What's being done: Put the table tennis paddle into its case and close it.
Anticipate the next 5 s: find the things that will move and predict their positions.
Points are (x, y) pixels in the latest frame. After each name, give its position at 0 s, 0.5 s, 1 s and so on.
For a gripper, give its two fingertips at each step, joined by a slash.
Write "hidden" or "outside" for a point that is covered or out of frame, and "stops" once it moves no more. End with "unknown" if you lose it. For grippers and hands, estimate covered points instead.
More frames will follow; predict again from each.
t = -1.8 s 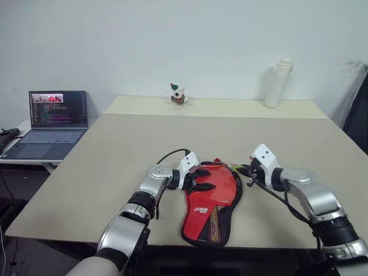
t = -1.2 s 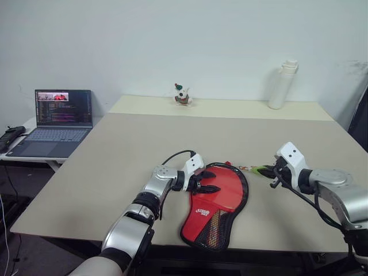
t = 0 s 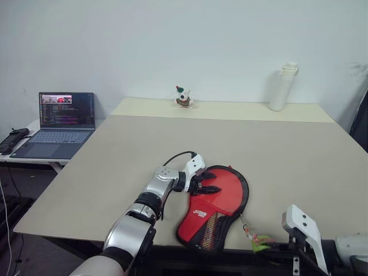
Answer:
red and black paddle case: (214, 207) (207, 212) (203, 211) (202, 211) (202, 211) (200, 211) (200, 211) (200, 211) (200, 210) (203, 201) (198, 196)
green plush zipper charm: (262, 243) (252, 251) (236, 253) (231, 256) (231, 257) (229, 255) (229, 255) (229, 254) (227, 253) (232, 222) (233, 200)
left gripper: (221, 189)/(217, 177) (222, 189)/(216, 177) (217, 190)/(213, 177) (185, 191)/(182, 177) (178, 196)/(175, 182) (179, 198)/(177, 183) (179, 203)/(176, 187) (180, 204)/(177, 188) (181, 204)/(179, 188) (182, 205)/(180, 187) (185, 206)/(182, 188)
right gripper: (256, 251)/(260, 244) (248, 258)/(251, 249) (242, 203)/(249, 195) (234, 188)/(244, 185) (235, 191)/(239, 186) (240, 166)/(237, 160) (233, 179)/(239, 174) (231, 188)/(235, 186) (231, 188)/(234, 186) (228, 172)/(230, 169) (216, 161)/(219, 157)

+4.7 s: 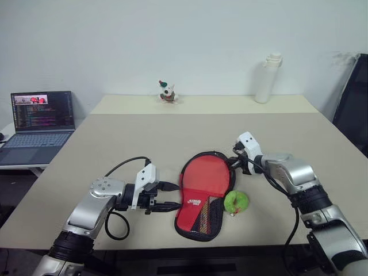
red and black paddle case: (205, 195) (194, 196) (198, 197) (195, 196) (195, 196) (195, 196) (196, 197) stops
green plush zipper charm: (236, 202) (230, 199) (233, 200) (230, 198) (229, 199) (229, 200) (235, 217) (226, 264) (218, 265) (210, 262) (211, 262)
left gripper: (182, 206)/(180, 187) (187, 206)/(184, 189) (199, 191)/(196, 175) (208, 189)/(205, 175) (208, 188)/(206, 174) (208, 187)/(205, 174) (209, 189)/(207, 176) (210, 191)/(208, 178) (208, 192)/(205, 178) (204, 193)/(201, 179) (189, 192)/(183, 178)
right gripper: (226, 164)/(227, 160) (210, 160)/(213, 156) (207, 148)/(219, 138) (229, 195)/(240, 183) (230, 196)/(238, 188) (230, 199)/(235, 195) (240, 219)/(242, 213) (233, 267)/(236, 260) (231, 245)/(235, 236) (229, 213)/(234, 200) (242, 182)/(248, 170)

